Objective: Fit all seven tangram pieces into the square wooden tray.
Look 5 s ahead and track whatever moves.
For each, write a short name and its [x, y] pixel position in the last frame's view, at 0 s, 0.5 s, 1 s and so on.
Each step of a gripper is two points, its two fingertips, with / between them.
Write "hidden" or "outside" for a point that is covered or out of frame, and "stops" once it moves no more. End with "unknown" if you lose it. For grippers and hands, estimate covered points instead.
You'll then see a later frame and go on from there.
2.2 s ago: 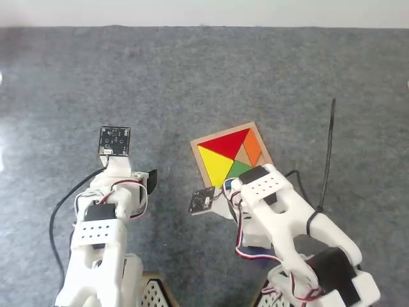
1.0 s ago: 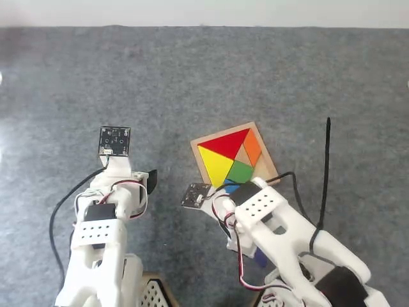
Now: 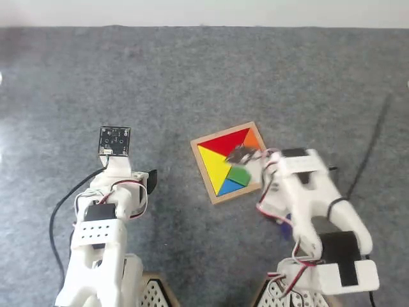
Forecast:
purple triangle piece: [291, 225] [296, 221] [301, 218] [304, 216] [304, 216] [304, 216] [305, 215] [305, 213] stops
right gripper: [286, 223]/[295, 214] [291, 220]/[301, 211] [297, 217]/[307, 208] [300, 215]/[311, 207] [299, 215]/[310, 207] [298, 215]/[310, 207] [298, 214]/[310, 205] [299, 210]/[310, 201] [300, 207]/[311, 198] [301, 210]/[312, 201] [302, 202]/[313, 194]

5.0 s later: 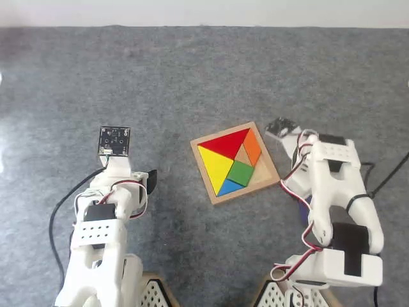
right gripper: [302, 202]/[313, 194] [302, 203]/[313, 195] [302, 204]/[313, 196] [298, 204]/[309, 195] [298, 205]/[310, 197] [299, 208]/[313, 202] [297, 210]/[312, 202] [296, 210]/[311, 201] [294, 212]/[309, 200] [292, 216]/[307, 200] [292, 220]/[307, 199]

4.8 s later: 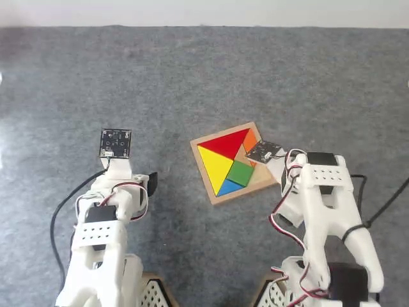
right gripper: [291, 220]/[307, 200] [293, 219]/[307, 197] [294, 221]/[306, 196] [295, 223]/[305, 196] [297, 223]/[305, 197] [297, 223]/[305, 198] [297, 223]/[305, 198] [297, 223]/[304, 199] [298, 224]/[304, 200] [298, 222]/[304, 199] [293, 210]/[301, 189]

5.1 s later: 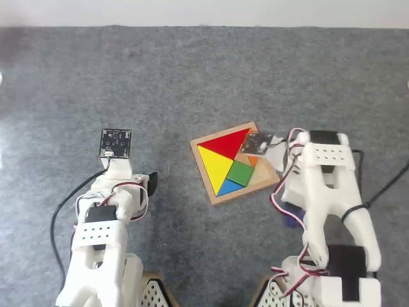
purple triangle piece: [295, 214] [295, 214] [295, 214] [295, 214] [295, 214] [295, 214] [295, 214] [278, 216] [272, 215] stops
right gripper: [292, 207]/[300, 186] [292, 221]/[303, 200] [290, 224]/[301, 202] [288, 226]/[300, 204] [290, 226]/[301, 204] [292, 226]/[302, 204] [294, 226]/[302, 206] [297, 220]/[305, 202] [289, 213]/[302, 196] [271, 217]/[289, 196] [271, 225]/[281, 199]

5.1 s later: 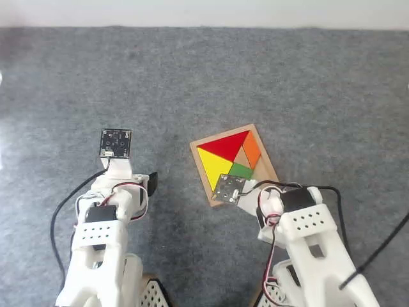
purple triangle piece: [272, 214] [272, 214] [272, 214] [277, 212] [276, 199] [267, 183] [262, 177] stops
left gripper: [120, 171]/[157, 172] [120, 171]/[157, 172] [120, 171]/[157, 172] [120, 171]/[157, 172] [120, 171]/[157, 172] [120, 171]/[157, 172] [120, 172]/[157, 173] [120, 172]/[157, 173] [120, 172]/[157, 173] [116, 171]/[155, 171] [111, 172]/[152, 170]
right gripper: [270, 227]/[280, 200] [269, 226]/[277, 203] [269, 223]/[275, 206] [275, 221]/[280, 203] [278, 207]/[274, 191] [274, 187]/[259, 178] [270, 176]/[254, 175] [268, 174]/[251, 172] [273, 158]/[271, 144] [292, 150]/[300, 140] [305, 162]/[316, 161]

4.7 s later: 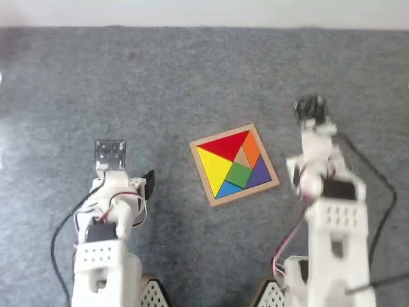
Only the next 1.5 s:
right gripper: [304, 148]/[315, 146] [306, 172]/[316, 171] [307, 186]/[316, 186] [307, 185]/[316, 186]

